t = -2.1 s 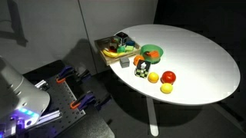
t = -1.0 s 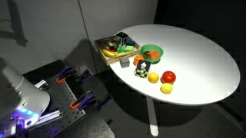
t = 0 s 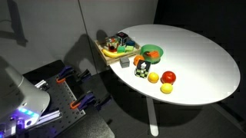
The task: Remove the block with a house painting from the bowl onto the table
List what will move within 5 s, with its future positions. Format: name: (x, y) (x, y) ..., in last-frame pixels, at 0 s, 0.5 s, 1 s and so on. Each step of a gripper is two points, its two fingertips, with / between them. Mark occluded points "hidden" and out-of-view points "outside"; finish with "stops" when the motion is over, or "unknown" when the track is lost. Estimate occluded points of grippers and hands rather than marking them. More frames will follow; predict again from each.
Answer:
gripper: outside (116, 2)/(105, 0) (114, 5)/(103, 3) (113, 6)/(102, 4) (113, 5)/(101, 3) (112, 10)/(101, 8) (110, 19)/(99, 16) (108, 24)/(98, 21) (110, 29)/(100, 26) (111, 34)/(102, 31) (113, 37)/(104, 34)

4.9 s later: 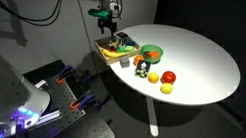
colorful orange and green soft block: (113, 44) (113, 44) (113, 44) (113, 44) (113, 44) (113, 45) (113, 45) (114, 45) (115, 44) (117, 42) (119, 41)
gripper: (112, 37)/(103, 34) (114, 37)/(105, 34) (114, 37)/(105, 34) (114, 40)/(105, 37) (115, 41)/(106, 39) (117, 42)/(108, 40) (118, 42)/(109, 41) (117, 42)/(110, 41) (115, 42)/(112, 42) (115, 41)/(115, 41) (119, 37)/(118, 37)

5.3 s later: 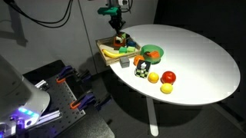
colorful orange and green soft block: (120, 40) (121, 40) (123, 40) (125, 41) (126, 49) (128, 57) (128, 63) (129, 69) (129, 72) (129, 74) (129, 75)
gripper: (119, 35)/(118, 35) (120, 31)/(119, 31) (123, 31)/(122, 31) (125, 35)/(124, 35) (127, 41)/(126, 41) (128, 50)/(127, 50) (128, 57)/(128, 56) (128, 62)/(128, 61) (131, 65)/(129, 64) (133, 64)/(126, 61) (131, 57)/(122, 53)

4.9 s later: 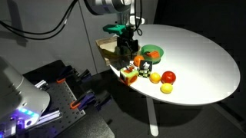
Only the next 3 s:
gripper: (132, 59)/(123, 55) (130, 51)/(122, 46) (129, 42)/(121, 36) (128, 35)/(118, 29) (127, 28)/(116, 24) (126, 19)/(114, 16) (126, 8)/(113, 7)

